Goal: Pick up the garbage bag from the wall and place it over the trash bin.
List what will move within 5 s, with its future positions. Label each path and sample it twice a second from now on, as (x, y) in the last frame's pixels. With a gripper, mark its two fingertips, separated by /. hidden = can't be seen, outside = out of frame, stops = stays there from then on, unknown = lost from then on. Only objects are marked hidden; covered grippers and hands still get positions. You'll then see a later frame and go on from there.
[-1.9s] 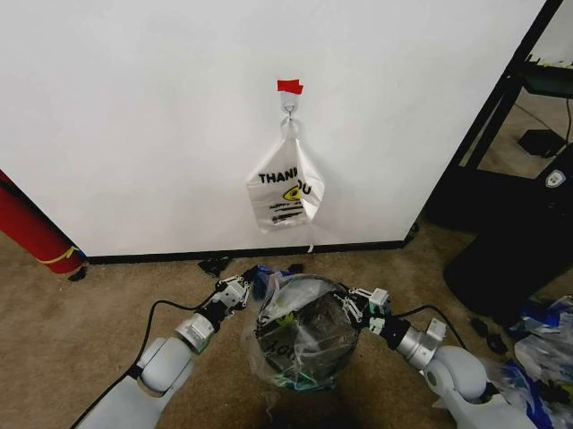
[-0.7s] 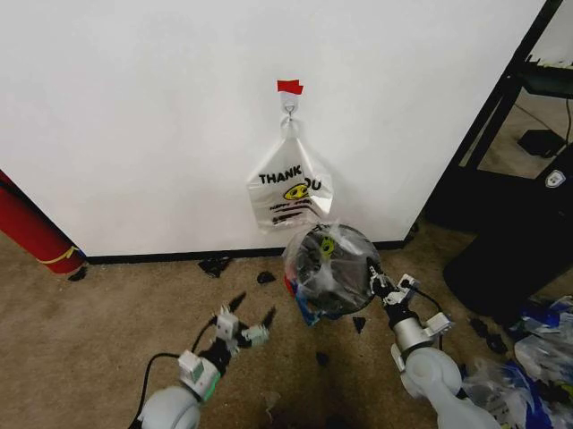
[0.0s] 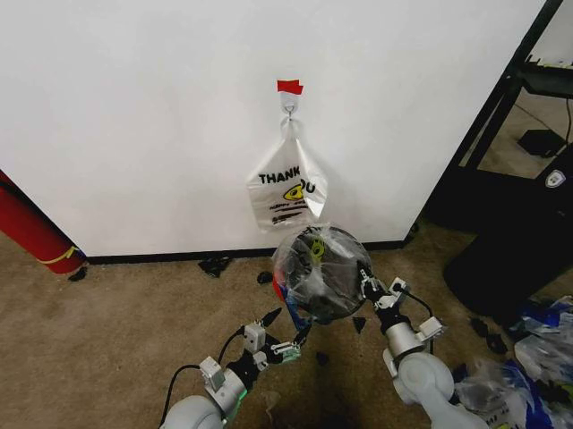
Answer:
clear plastic garbage bag: (321, 273) (318, 274) (316, 275) (312, 277) (316, 278) (313, 283) (297, 288) (283, 293) (274, 299) (269, 303) (267, 308)
red trash bin: (321, 276) (317, 277) (314, 278) (310, 279) (314, 280) (313, 285) (298, 291) (285, 297) (276, 302) (272, 306) (270, 311)
robot's left gripper: (281, 310)/(308, 325) (291, 312)/(304, 319) (284, 316)/(284, 316) (264, 315)/(264, 315) (265, 324)/(277, 337) (243, 269)/(274, 287) (297, 293)/(311, 299) (284, 297)/(284, 297) (271, 298)/(272, 298) (275, 300)/(275, 300) (279, 297)/(279, 297)
robot's right gripper: (360, 263)/(359, 263) (358, 263)/(357, 263) (355, 264)/(354, 264) (345, 268)/(345, 268) (352, 267)/(351, 267) (355, 271)/(355, 271) (333, 274)/(332, 274) (317, 279)/(316, 279) (312, 281)/(311, 282) (307, 286)/(306, 286) (302, 286)/(302, 287)

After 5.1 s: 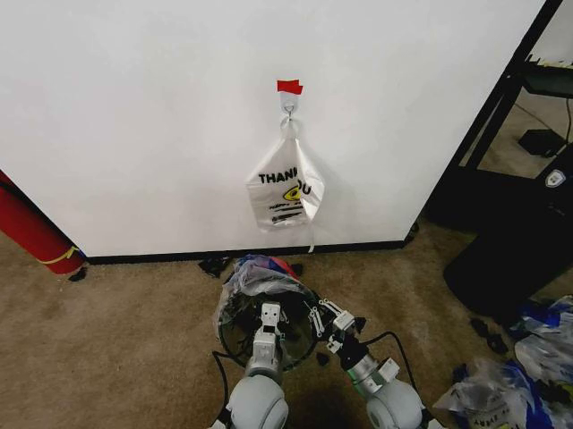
clear plastic garbage bag: (266, 309) (263, 310) (259, 312) (256, 313) (260, 309) (265, 304) (261, 305) (261, 307) (264, 307) (267, 308) (277, 301)
red trash bin: (269, 312) (267, 312) (264, 313) (261, 313) (264, 308) (269, 303) (267, 303) (266, 307) (268, 308) (269, 308) (280, 302)
robot's left gripper: (278, 297)/(278, 297) (272, 293)/(272, 293) (270, 287)/(270, 287) (269, 280)/(269, 280) (276, 291)/(276, 291) (274, 299)/(274, 299) (266, 284)/(266, 284) (279, 283)/(279, 283) (267, 277)/(267, 277) (276, 298)/(276, 298) (279, 295)/(280, 295)

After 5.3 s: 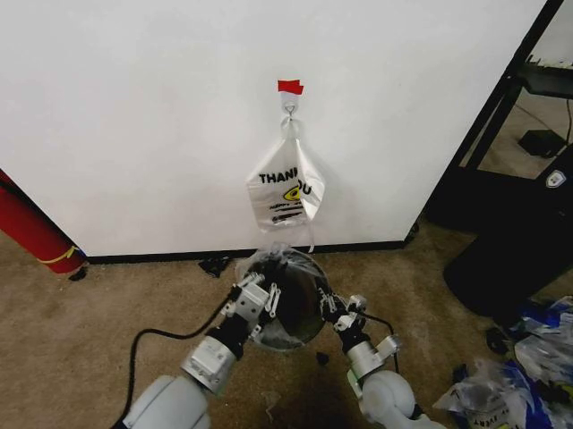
clear plastic garbage bag: (284, 297) (304, 281) (306, 284) (296, 299) (285, 314) (281, 320) (277, 325) (280, 319) (287, 310) (298, 295) (300, 297)
red trash bin: (286, 298) (304, 283) (305, 286) (296, 301) (287, 316) (284, 322) (278, 327) (282, 321) (288, 313) (298, 297) (299, 300)
robot's left gripper: (281, 261)/(286, 265) (240, 248)/(265, 263) (221, 262)/(252, 283) (209, 235)/(243, 249) (237, 216)/(265, 240) (249, 229)/(266, 260) (250, 234)/(264, 264) (251, 234)/(265, 265) (240, 223)/(257, 253) (199, 228)/(230, 242) (213, 250)/(244, 264)
robot's right gripper: (317, 280)/(317, 280) (337, 273)/(337, 273) (346, 272)/(346, 272) (337, 277)/(337, 277) (319, 284)/(319, 284) (312, 287)/(312, 287) (307, 289)/(307, 289) (310, 286)/(310, 287) (318, 285)/(318, 285) (334, 280)/(334, 280) (340, 287)/(339, 287)

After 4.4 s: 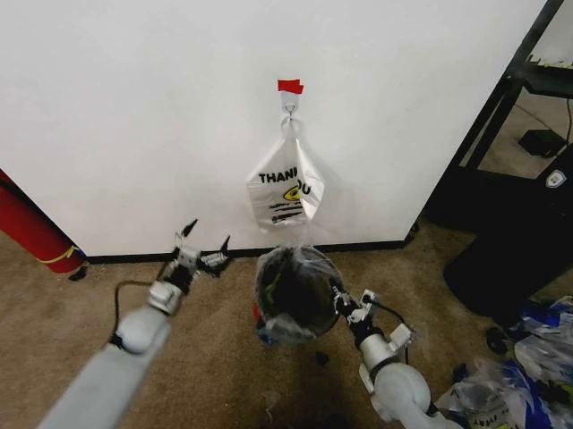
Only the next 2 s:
robot's left gripper: (198, 220)/(228, 235) (212, 248)/(243, 263) (214, 249)/(245, 264) (215, 249)/(246, 264) (220, 251)/(251, 267)
robot's right gripper: (331, 281)/(331, 281) (339, 285)/(339, 285) (340, 292)/(337, 291) (344, 294)/(327, 288) (351, 295)/(326, 289)

